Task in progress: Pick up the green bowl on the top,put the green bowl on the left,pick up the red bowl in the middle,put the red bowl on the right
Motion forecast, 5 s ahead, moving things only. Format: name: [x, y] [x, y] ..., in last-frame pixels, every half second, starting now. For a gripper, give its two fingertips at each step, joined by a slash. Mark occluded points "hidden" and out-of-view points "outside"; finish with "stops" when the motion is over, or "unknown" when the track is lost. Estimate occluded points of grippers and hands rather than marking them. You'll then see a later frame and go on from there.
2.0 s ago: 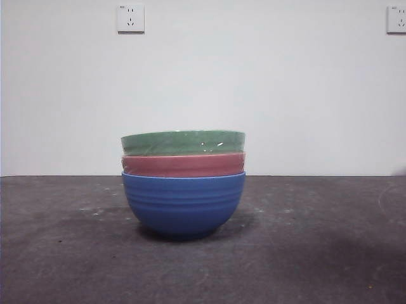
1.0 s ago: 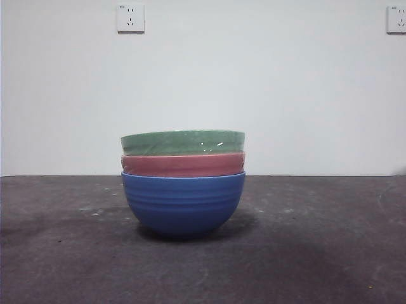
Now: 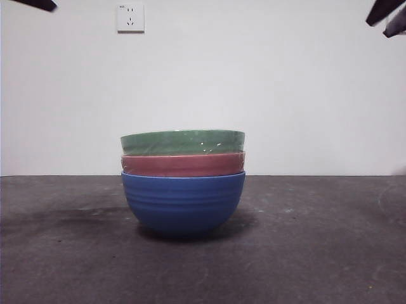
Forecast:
green bowl: [183, 166] [183, 166] [183, 158] [186, 120] [99, 44] [41, 139] [34, 212] stops
red bowl: [182, 186] [182, 186] [182, 186] [182, 186] [182, 186] [182, 186] [182, 186] [182, 186] [182, 186] [181, 186] [208, 150]
left gripper: [65, 0]/[54, 9] [182, 63]/[161, 81] [195, 137]/[179, 135] [200, 88]/[192, 86] outside [70, 108]/[62, 105] [67, 186]/[60, 182] outside outside outside outside
right gripper: [369, 24]/[386, 35] [344, 25]/[369, 44] [344, 25]/[369, 44] [344, 25]/[369, 44] [344, 25]/[369, 44] [344, 25]/[369, 44] [309, 19]/[332, 38] [229, 5]/[251, 27] [148, 86]/[174, 97] [133, 158]/[148, 156] [168, 134]/[176, 129]

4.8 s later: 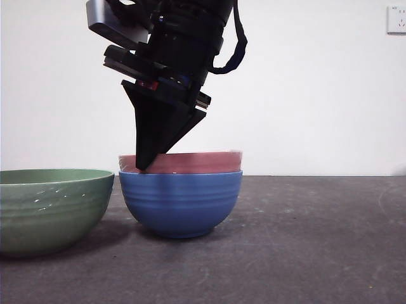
red bowl: [181, 184] [241, 107] [306, 99] [339, 182] [323, 205] stops
right gripper: [140, 169]/[148, 165] [203, 91]/[211, 86] [265, 80]/[272, 75] [290, 160]/[297, 155] [266, 130]/[281, 129] [258, 58]/[284, 62] outside outside outside [393, 4]/[405, 15] [394, 10]/[405, 21]

